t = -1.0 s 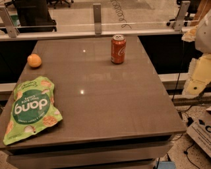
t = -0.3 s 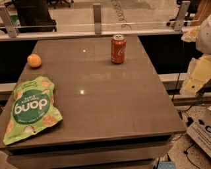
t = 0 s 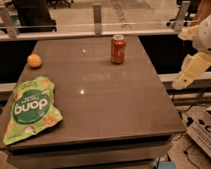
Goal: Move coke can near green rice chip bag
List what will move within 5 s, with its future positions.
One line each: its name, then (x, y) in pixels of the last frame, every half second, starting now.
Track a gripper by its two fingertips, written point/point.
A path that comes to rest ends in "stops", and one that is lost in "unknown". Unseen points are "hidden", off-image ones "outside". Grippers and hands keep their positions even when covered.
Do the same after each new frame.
red coke can: (118, 50) (118, 50) (118, 50) (118, 50) (118, 50) (118, 50) (118, 50) (116, 51) (116, 52) (116, 49) (105, 48)
robot gripper with yellow fingers: (175, 86)/(179, 36) (162, 76)/(170, 34) (149, 74)/(157, 38) (136, 72)/(145, 42) (126, 70)/(135, 42) (119, 69)/(126, 41) (114, 68)/(121, 41) (110, 61)/(116, 43) (110, 56)/(115, 44) (109, 52)/(114, 41) (98, 52)/(103, 40)

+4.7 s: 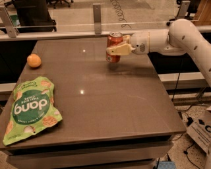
red coke can: (114, 47) (101, 48) (88, 55) (74, 65) (68, 74) (65, 82) (64, 90) (64, 93) stops
robot gripper with yellow fingers: (107, 51)/(113, 40) (94, 52)/(99, 40) (80, 60)/(85, 46) (66, 70)/(71, 54) (59, 80)/(64, 63) (57, 90)/(61, 72) (56, 98)/(60, 79) (56, 102)/(60, 82) (56, 104)/(60, 83) (56, 106)/(60, 83) (62, 115)/(64, 78)

